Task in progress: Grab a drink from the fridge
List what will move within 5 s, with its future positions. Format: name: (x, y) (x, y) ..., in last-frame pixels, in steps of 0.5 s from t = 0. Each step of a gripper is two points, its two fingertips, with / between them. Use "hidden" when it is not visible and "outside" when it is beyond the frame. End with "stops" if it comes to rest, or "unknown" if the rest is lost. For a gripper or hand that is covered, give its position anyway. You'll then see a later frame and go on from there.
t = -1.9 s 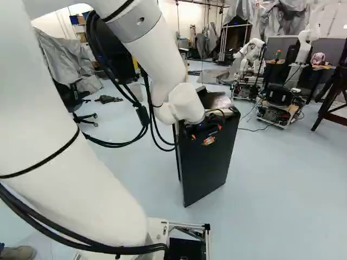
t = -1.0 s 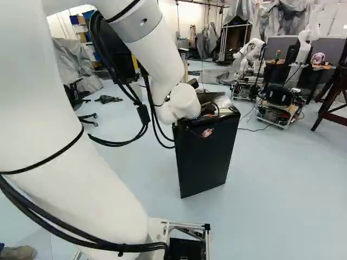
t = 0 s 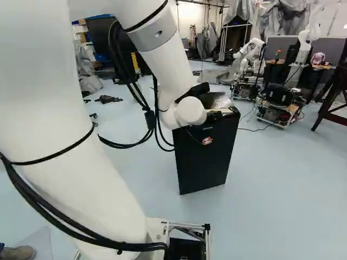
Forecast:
robot gripper: (190, 120)/(217, 113) (190, 122)/(216, 117) (189, 124)/(214, 120) (187, 125)/(213, 122) (186, 125)/(212, 123) (185, 123)/(210, 121) (184, 121)/(209, 119) (184, 118)/(208, 117) (183, 117)/(208, 115) stops

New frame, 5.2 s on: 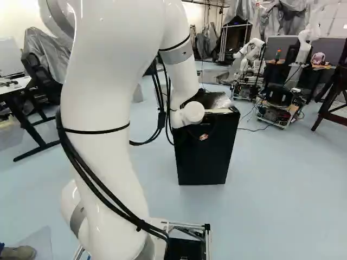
robot gripper: (183, 114)/(208, 112) (184, 114)/(208, 112) (183, 115)/(207, 114) (182, 115)/(207, 116) (182, 114)/(206, 116) (182, 112)/(206, 116) (181, 108)/(205, 112) (180, 106)/(203, 111) (180, 104)/(202, 108) (181, 102)/(203, 105) (186, 102)/(198, 104)

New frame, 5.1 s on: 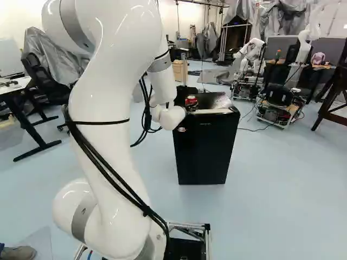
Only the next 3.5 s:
red soda can: (191, 103) (191, 101) (191, 97) (190, 94) (188, 95) (181, 98) (172, 105) (165, 115)
robot gripper: (187, 102)/(197, 104) (186, 100)/(197, 102) (186, 96)/(197, 98) (185, 94)/(196, 96) (183, 95)/(194, 97) (176, 98)/(188, 100) (167, 105)/(179, 108) (159, 114)/(171, 116)

